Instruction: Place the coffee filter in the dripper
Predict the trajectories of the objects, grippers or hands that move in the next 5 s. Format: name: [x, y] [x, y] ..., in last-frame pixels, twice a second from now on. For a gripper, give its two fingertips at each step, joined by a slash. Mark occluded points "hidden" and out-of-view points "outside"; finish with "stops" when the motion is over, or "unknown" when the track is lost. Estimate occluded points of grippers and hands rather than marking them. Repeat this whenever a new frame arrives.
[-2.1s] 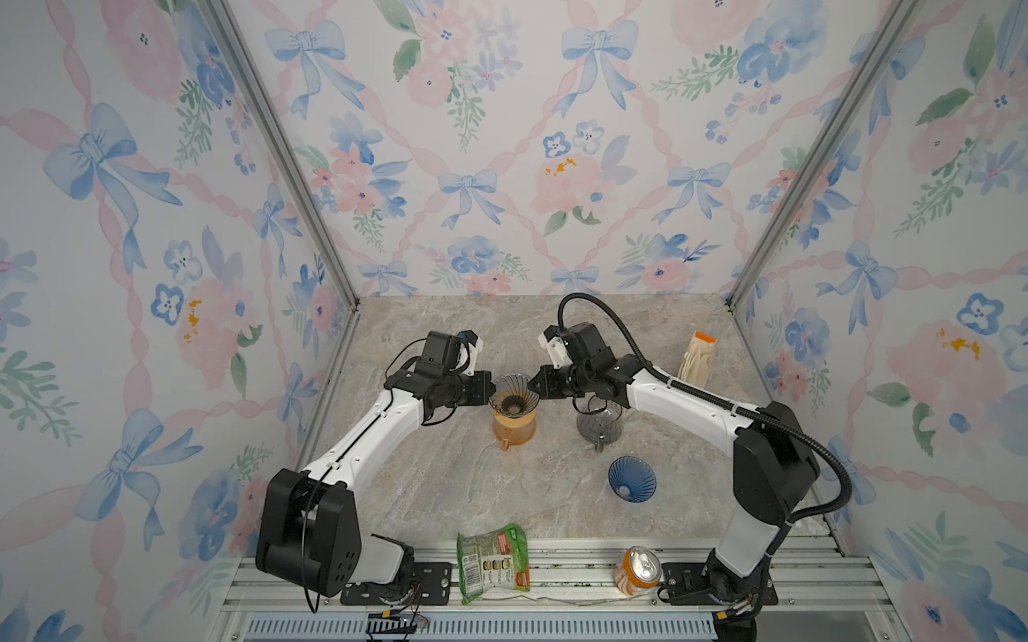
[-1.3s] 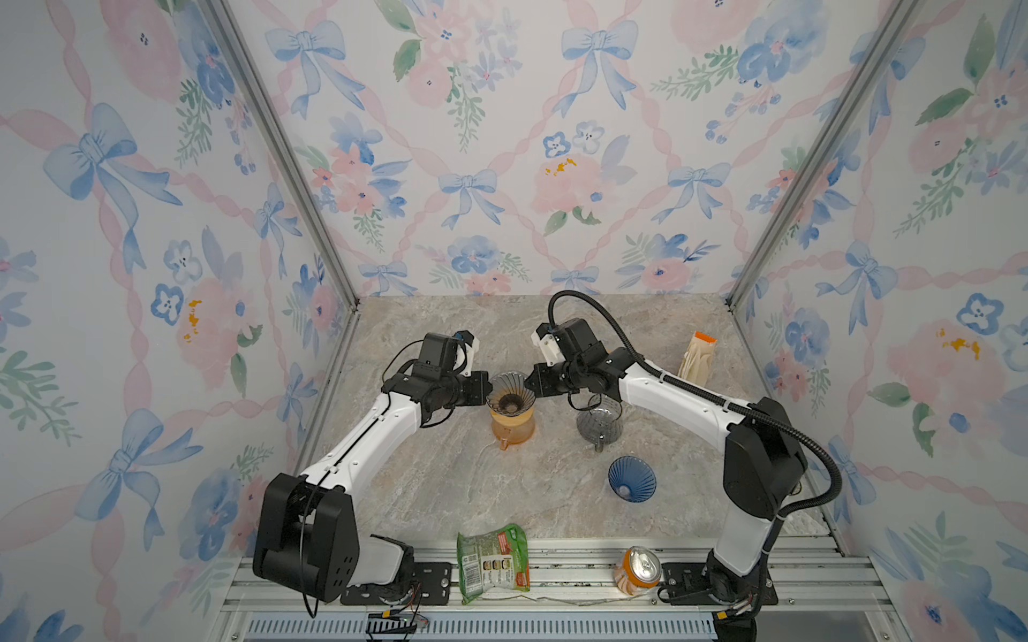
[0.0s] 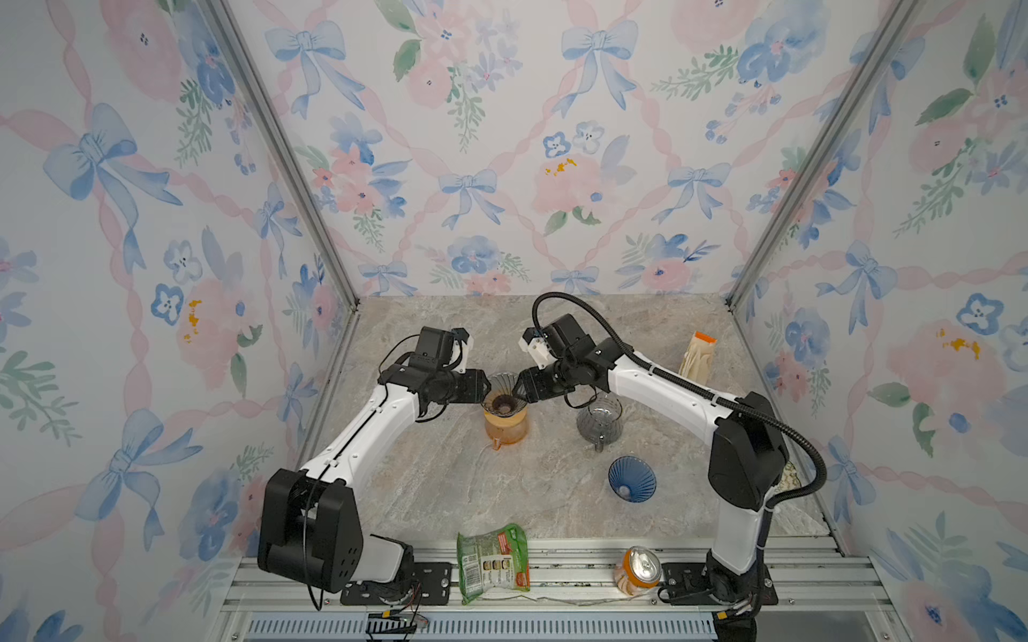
robot's left gripper: [471, 388]/[490, 388] [468, 360]/[496, 361] [486, 345]/[521, 353] [517, 351]/[555, 364] [543, 364]/[579, 379] [551, 366]/[587, 382] stops
robot's right gripper: [513, 394]/[530, 390] [530, 365]/[550, 360] [586, 344]/[610, 340] [661, 359]/[682, 361] [705, 365]/[718, 369] [712, 365]/[716, 367] [709, 360]/[713, 362] stops

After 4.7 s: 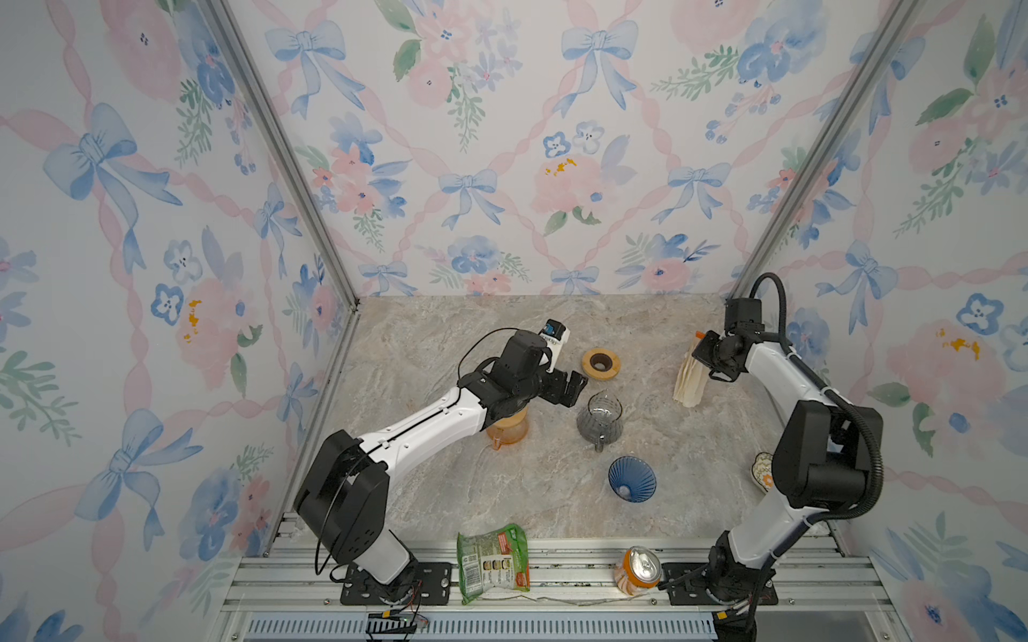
white paper coffee filter: [694, 371] [694, 371] [694, 371] [694, 371] [694, 371] [694, 371] [694, 368] [695, 366] [695, 363] [694, 359] [675, 352]
robot's right gripper: [706, 358]/[706, 358] [704, 353]/[710, 356] [702, 342]/[707, 344] [700, 348]/[705, 350] [696, 352]/[701, 354] [698, 353]/[699, 353] [704, 349]/[704, 349] [706, 342]/[707, 342] [714, 337]/[715, 337] [715, 330]/[716, 330] [701, 318]/[702, 318]

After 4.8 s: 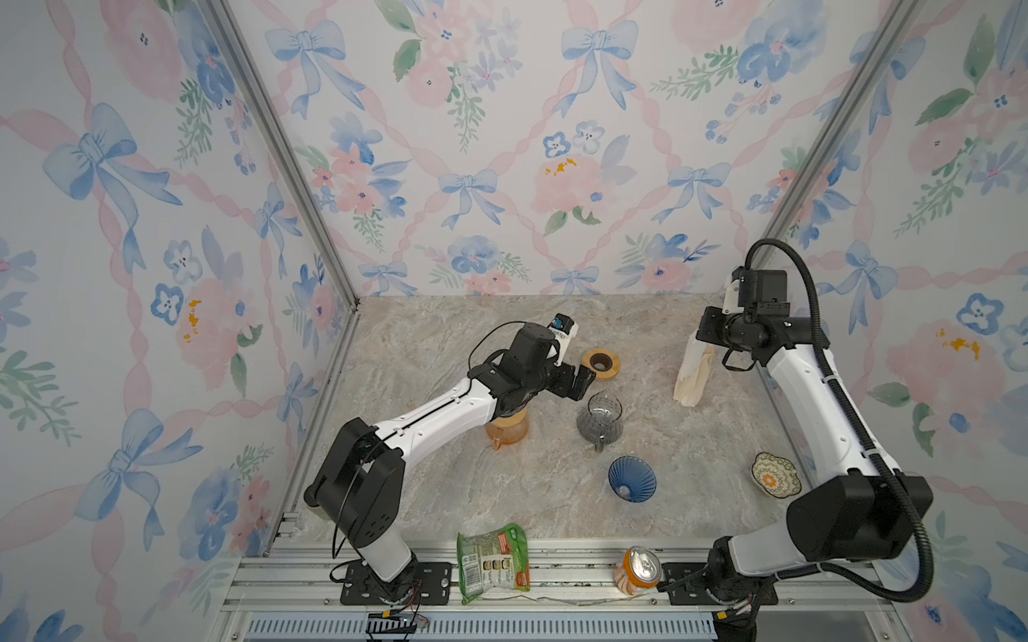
white paper coffee filter: [694, 356] [646, 345] [596, 336] [546, 345] [526, 366] [524, 383] [526, 395] [514, 396] [514, 389] stops
robot's left gripper: [560, 360]/[594, 376] [546, 349]/[583, 364] [511, 350]/[551, 364] [474, 361]/[515, 370] [463, 375]/[505, 384] [464, 381]/[505, 388] [467, 383]/[508, 390] [474, 383]/[514, 390] [483, 370]/[523, 377] [492, 375]/[527, 383] [489, 373]/[516, 378]
robot's right gripper: [707, 326]/[708, 326] [668, 308]/[669, 308] [605, 312]/[606, 312] [550, 319]/[551, 319] [529, 342]/[529, 342] [523, 354]/[524, 354] [521, 368]/[522, 367] [518, 364]/[519, 364] [521, 361]/[522, 361] stops

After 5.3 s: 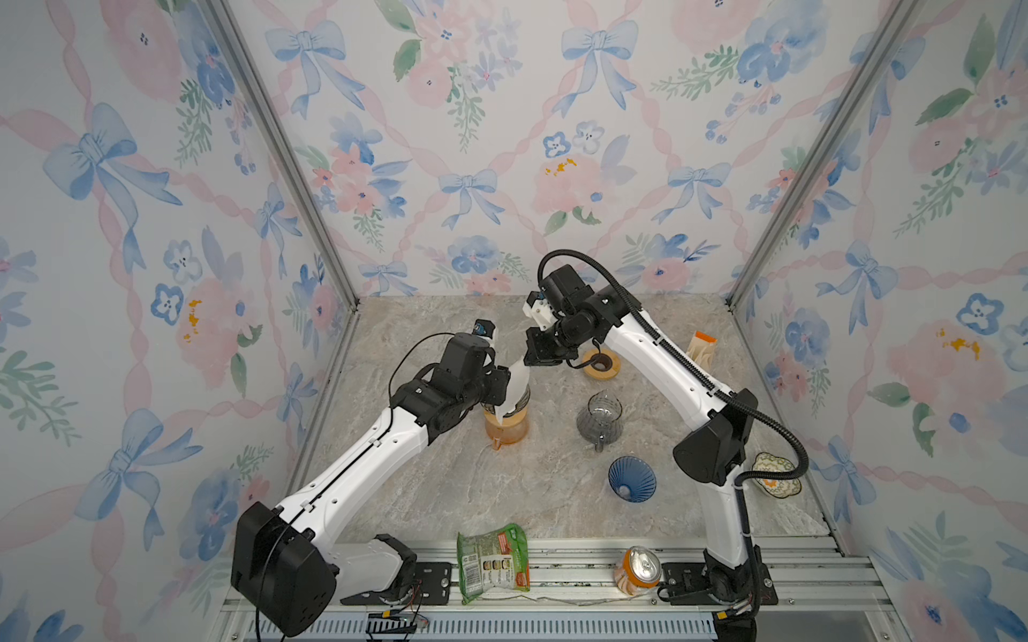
robot's left gripper: [489, 372]/[510, 376] [491, 373]/[503, 375] [492, 375]/[501, 376] [491, 379]/[499, 380] [486, 383]/[495, 384] [485, 388]/[495, 389] [479, 386]/[493, 388] [472, 388]/[488, 389] [474, 393]/[489, 394] stops
robot's right gripper: [526, 361]/[527, 361] [522, 362]/[531, 361] [513, 367]/[532, 365] [509, 373]/[529, 371] [520, 380]/[538, 377] [519, 383]/[539, 378] [514, 387]/[535, 381] [515, 396]/[537, 389] stops

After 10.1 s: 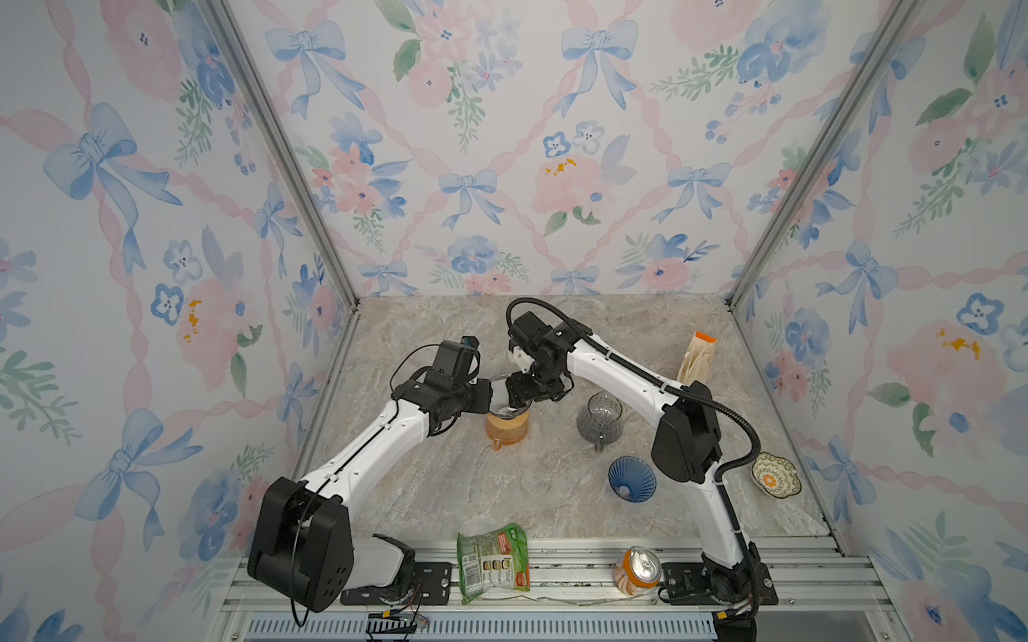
robot's left gripper: [476, 393]/[492, 394] [477, 393]/[492, 394] [477, 393]/[493, 394] [477, 387]/[493, 388] [474, 369]/[496, 371] [480, 356]/[513, 361] [511, 355]/[548, 367] stops
robot's right gripper: [511, 406]/[536, 399] [511, 409]/[536, 401] [520, 401]/[545, 394] [515, 384]/[540, 379] [532, 370]/[560, 366] [582, 352]/[608, 357] [628, 352]/[646, 366] [617, 363]/[629, 376] [611, 366]/[620, 378] [606, 360]/[612, 370] [604, 356]/[607, 361]

